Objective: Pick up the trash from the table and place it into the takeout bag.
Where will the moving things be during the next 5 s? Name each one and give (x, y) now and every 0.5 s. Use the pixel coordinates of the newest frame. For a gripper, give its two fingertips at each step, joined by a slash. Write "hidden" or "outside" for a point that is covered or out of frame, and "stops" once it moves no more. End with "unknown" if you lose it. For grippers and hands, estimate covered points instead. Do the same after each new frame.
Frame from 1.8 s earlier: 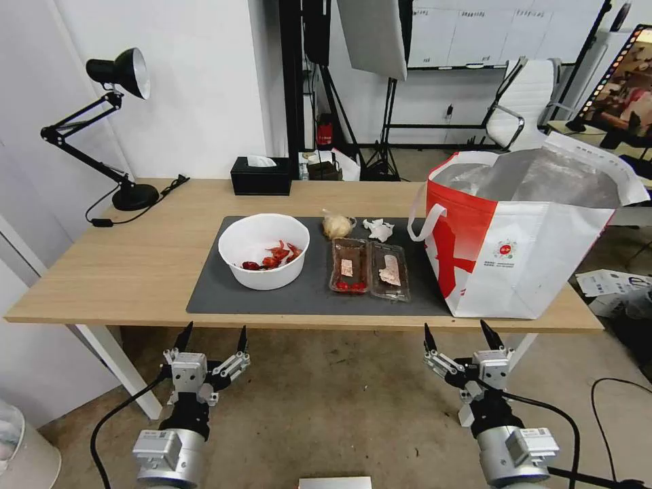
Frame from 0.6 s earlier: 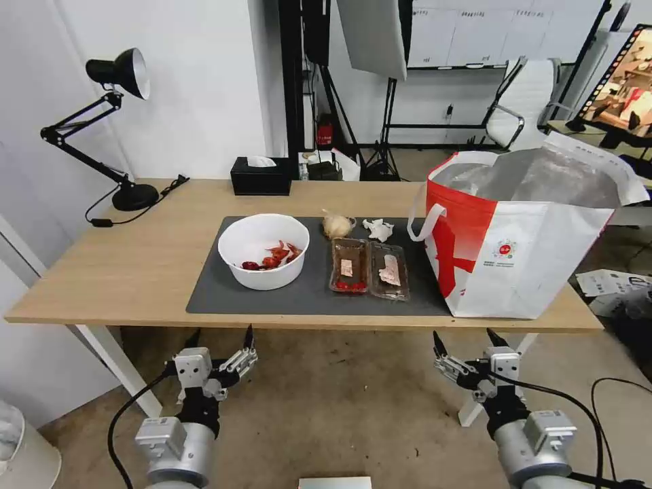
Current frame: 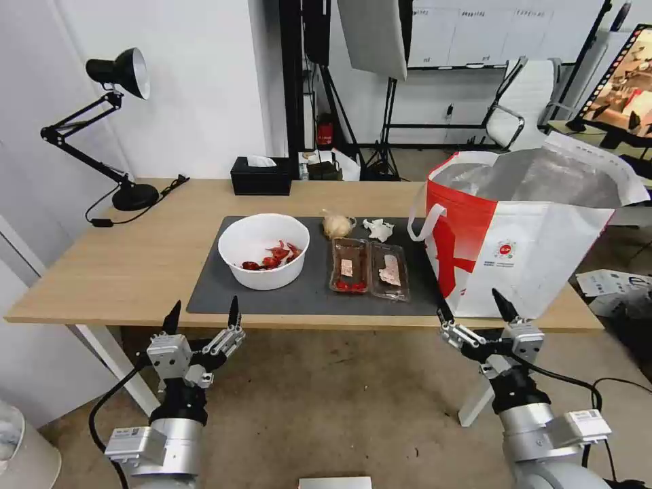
clear plastic clamshell box: (369, 269) (369, 269) (369, 269) (369, 269) (369, 268) (370, 265) (371, 262) (362, 261) (351, 263) stops
robot's left gripper: (177, 305)/(236, 299) (191, 323)/(246, 317) (190, 325)/(243, 317) (184, 325)/(238, 318) (185, 328)/(239, 321) (185, 328)/(238, 321) (184, 329)/(238, 322) (182, 329)/(236, 322) (181, 330)/(236, 323) (186, 326)/(239, 320) (224, 325)/(264, 309)
robot's right gripper: (495, 291)/(440, 293) (467, 318)/(425, 306) (433, 305)/(422, 270) (382, 307)/(373, 270) (378, 303)/(369, 267) (376, 299)/(367, 263) (382, 288)/(372, 254) (387, 255)/(367, 228) (361, 264)/(344, 234) (379, 219)/(347, 216) (360, 224)/(350, 228)

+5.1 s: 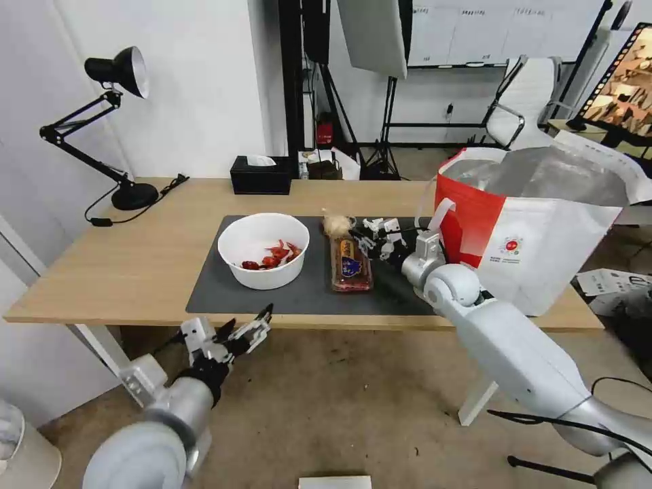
clear plastic clamshell box: (351, 264) (351, 264) (351, 264) (351, 264) (351, 264) (351, 264) (351, 264) (351, 264) (351, 262) (343, 244) (303, 182)
robot's left gripper: (232, 322)/(270, 305) (286, 295)/(313, 279) (318, 280)/(343, 265) (324, 272)/(349, 257) (323, 268)/(349, 252) (323, 273)/(350, 257) (328, 273)/(352, 255) (334, 274)/(346, 265) (341, 271)/(341, 271) (344, 255)/(344, 255) (294, 193)/(295, 193)
robot's right gripper: (358, 228)/(351, 231) (352, 244)/(352, 244) (351, 248)/(351, 248) (354, 247)/(354, 247) (353, 247)/(353, 247) (352, 247)/(352, 247) (354, 245)/(354, 245) (354, 243)/(354, 244) (354, 244)/(354, 244) (370, 192)/(366, 192) (438, 230)/(405, 234)

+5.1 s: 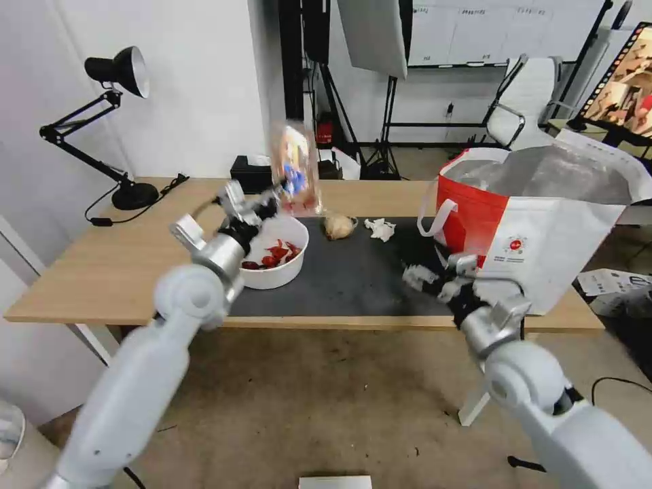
clear plastic clamshell box: (295, 169) (386, 161) (476, 153) (530, 148) hidden hidden hidden hidden hidden hidden hidden
robot's left gripper: (285, 180)/(285, 180) (423, 110)/(423, 110) (485, 137)/(485, 138) (497, 151)/(501, 161) (486, 123)/(510, 159) (344, 158)/(384, 186) (256, 253)/(299, 273) (211, 306)/(257, 320) stops
robot's right gripper: (435, 241)/(399, 248) (446, 280)/(401, 293) (440, 296)/(396, 309) (438, 302)/(394, 315) (450, 303)/(404, 315) (460, 298)/(412, 304) (480, 299)/(427, 305) (485, 328)/(434, 335) (481, 336)/(431, 343) (469, 337)/(421, 344) (409, 275)/(370, 287)

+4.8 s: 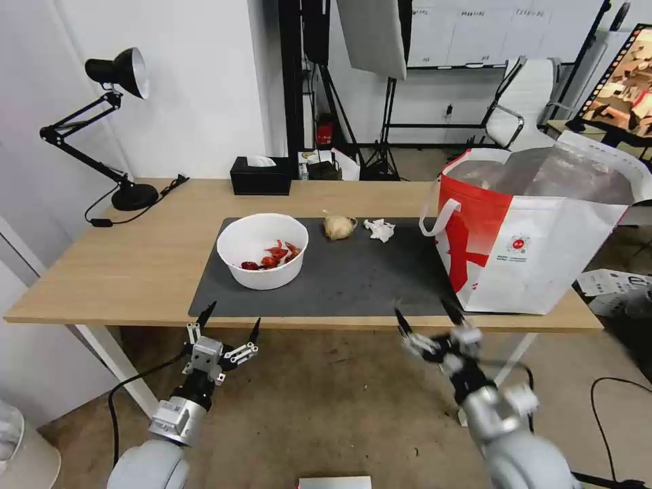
crumpled white tissue: (379, 229) (379, 229) (379, 229) (379, 229) hidden hidden hidden hidden hidden hidden (381, 209)
robot's right gripper: (438, 296)/(394, 307) (381, 248)/(343, 258) (388, 214)/(350, 212) (398, 213)/(363, 210) (407, 217)/(373, 215) (408, 225)/(374, 224) (407, 227)/(373, 227) (401, 231)/(368, 231) (391, 235)/(372, 235) (382, 238)/(381, 238) (385, 217)/(384, 217)

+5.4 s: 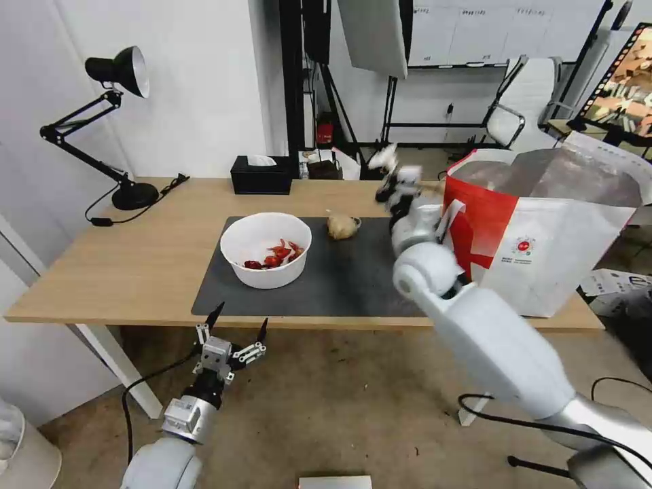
crumpled white tissue: (384, 159) (520, 128) hidden hidden hidden hidden hidden hidden hidden hidden hidden
robot's right gripper: (392, 158)/(392, 158) (533, 145)/(533, 145) (542, 159)/(522, 157) (561, 159)/(508, 157) (565, 160)/(505, 158) (478, 172)/(429, 175) (489, 279)/(440, 288) (486, 318)/(439, 326) (486, 318)/(438, 325) (459, 297)/(414, 306) (397, 231)/(360, 242)

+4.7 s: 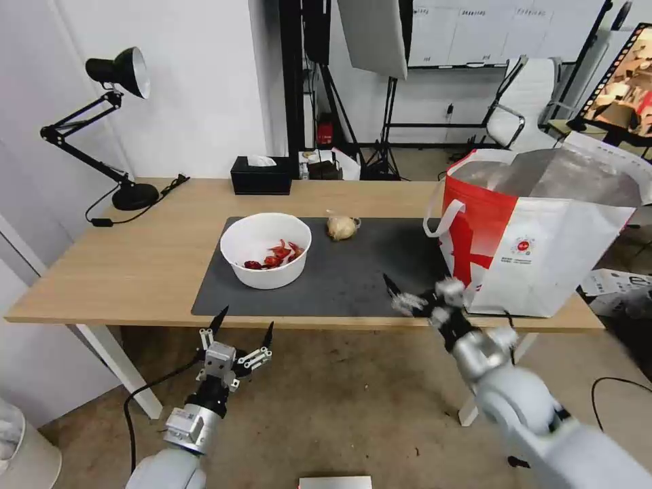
pale yellow onion: (342, 227) (342, 227) (342, 227) (342, 226) (343, 223) (363, 208) (441, 140) (519, 122) (548, 134) hidden hidden
robot's left gripper: (225, 309)/(273, 324) (221, 312)/(268, 326) (215, 314)/(263, 327) (214, 313)/(261, 326) (214, 311)/(262, 324) (211, 312)/(259, 326) (214, 312)/(262, 326) (221, 313)/(269, 328) (222, 313)/(271, 328) stops
robot's right gripper: (428, 266)/(387, 279) (378, 211)/(343, 220) (354, 210)/(322, 219) (354, 219)/(323, 229) (351, 224)/(333, 229) (356, 213)/(353, 214) (412, 149)/(408, 149) (549, 127)/(543, 127) (559, 143)/(535, 144) (575, 141)/(518, 144) (570, 142)/(508, 146)

